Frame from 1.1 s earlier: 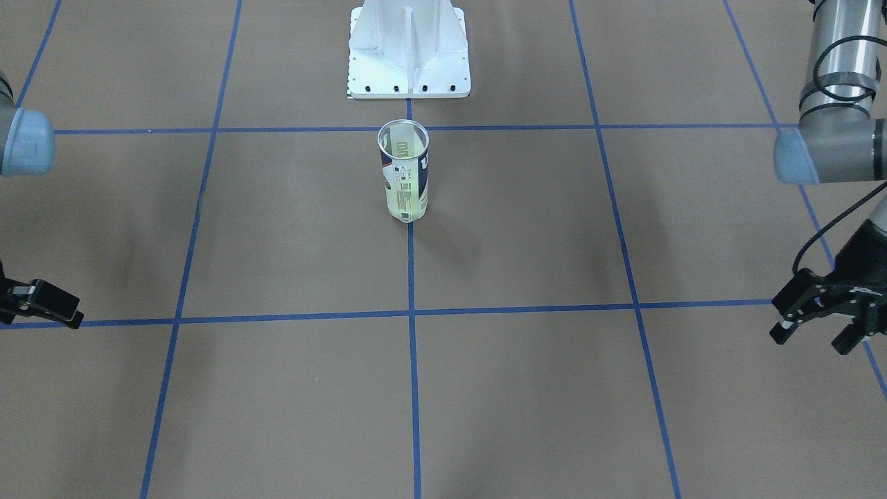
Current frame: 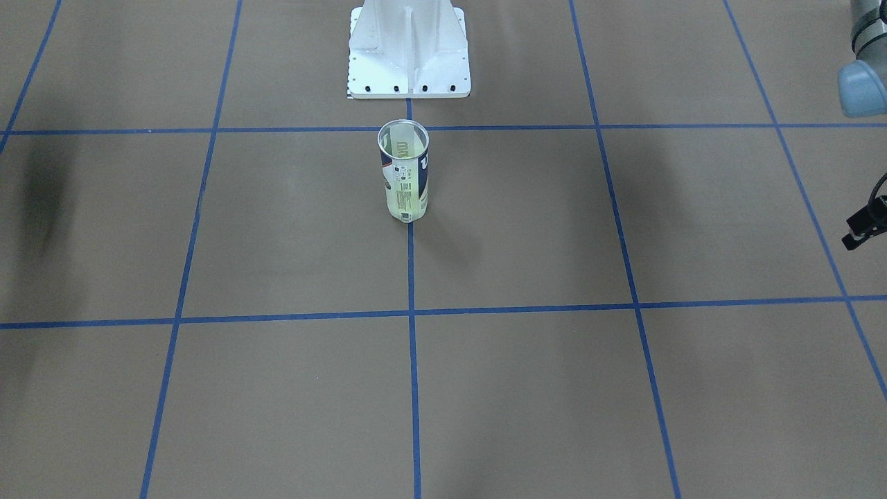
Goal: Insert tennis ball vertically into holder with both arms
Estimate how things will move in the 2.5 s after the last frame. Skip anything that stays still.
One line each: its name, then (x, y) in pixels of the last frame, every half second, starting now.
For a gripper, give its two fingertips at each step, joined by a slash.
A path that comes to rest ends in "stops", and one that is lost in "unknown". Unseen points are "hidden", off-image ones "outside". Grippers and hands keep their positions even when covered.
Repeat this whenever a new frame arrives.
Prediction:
robot's left gripper: outside/(842, 245) (874, 206)/(828, 213) stops

